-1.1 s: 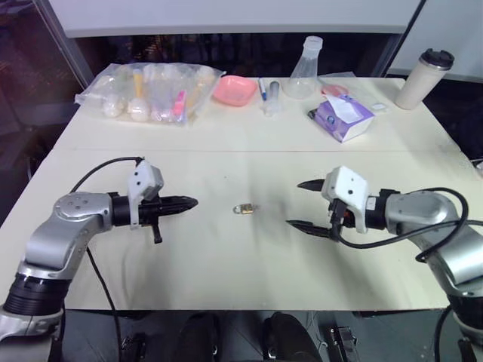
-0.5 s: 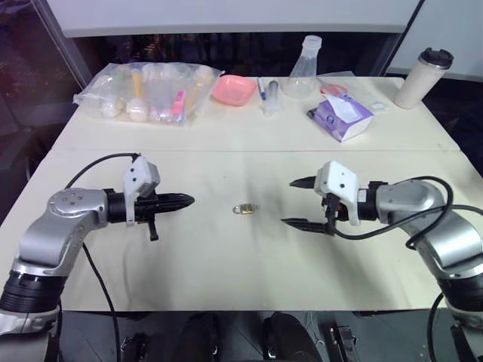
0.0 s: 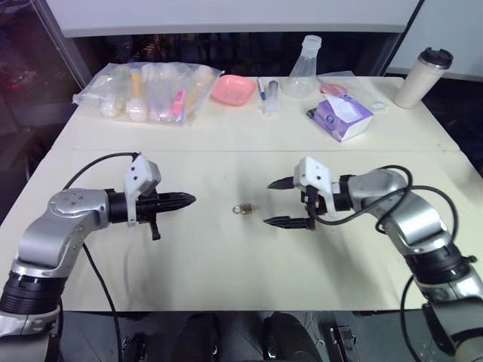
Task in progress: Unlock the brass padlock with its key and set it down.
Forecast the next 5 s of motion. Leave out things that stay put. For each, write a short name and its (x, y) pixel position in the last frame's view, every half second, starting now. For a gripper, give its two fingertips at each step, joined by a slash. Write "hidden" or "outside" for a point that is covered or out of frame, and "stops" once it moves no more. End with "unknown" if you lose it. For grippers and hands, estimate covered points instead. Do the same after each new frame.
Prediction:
brass padlock: (244, 209) (243, 209) (242, 208) (243, 207) (244, 207) (244, 206) (247, 205) (243, 195) (239, 185) stops
small silver key: (254, 207) (253, 207) (252, 207) hidden (256, 206) (255, 205) (258, 204) (254, 195) (251, 185) (252, 185) (254, 187)
left gripper: (195, 198)/(195, 200) (199, 200)/(199, 202) (198, 201)/(198, 203) (204, 199)/(205, 203) (227, 195)/(231, 212) (244, 192)/(249, 217) (251, 201)/(254, 210) (247, 191)/(249, 201) (243, 181)/(244, 192) (244, 180)/(245, 191) (248, 181)/(247, 193)
right gripper: (266, 187)/(263, 221) (245, 192)/(245, 221) (244, 196)/(243, 217) (248, 200)/(248, 213) (261, 196)/(260, 227) (278, 199)/(272, 233) (284, 191)/(275, 225) (269, 176)/(265, 210) (254, 167)/(253, 193) (252, 182)/(253, 185) (252, 185)/(252, 188)

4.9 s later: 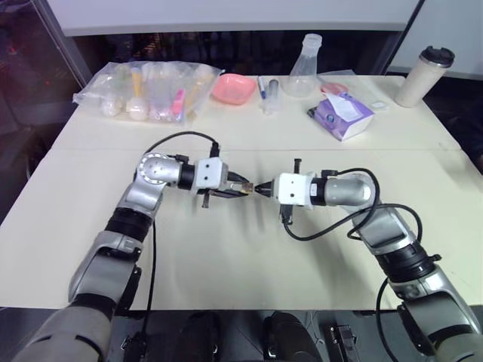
brass padlock: (243, 187) (237, 183) (237, 187) (237, 190) (235, 191) (233, 192) (230, 194) (230, 194) (231, 193) (234, 195) (239, 199)
left gripper: (250, 183)/(248, 194) (241, 179)/(241, 190) (242, 183)/(241, 194) (243, 186)/(242, 197) (242, 186)/(240, 199) (241, 187)/(238, 201) (234, 173)/(231, 202) (228, 181)/(227, 190) (224, 191)/(223, 194) (218, 193)/(218, 196) (213, 196)/(213, 198)
right gripper: (254, 187)/(254, 189) (247, 177)/(248, 186) (241, 165)/(243, 192) (231, 179)/(235, 201) (234, 183)/(237, 199) (237, 188)/(239, 197) (235, 190)/(238, 196) (236, 189)/(238, 195) (236, 188)/(238, 195) (238, 187)/(240, 199) (241, 186)/(244, 208)

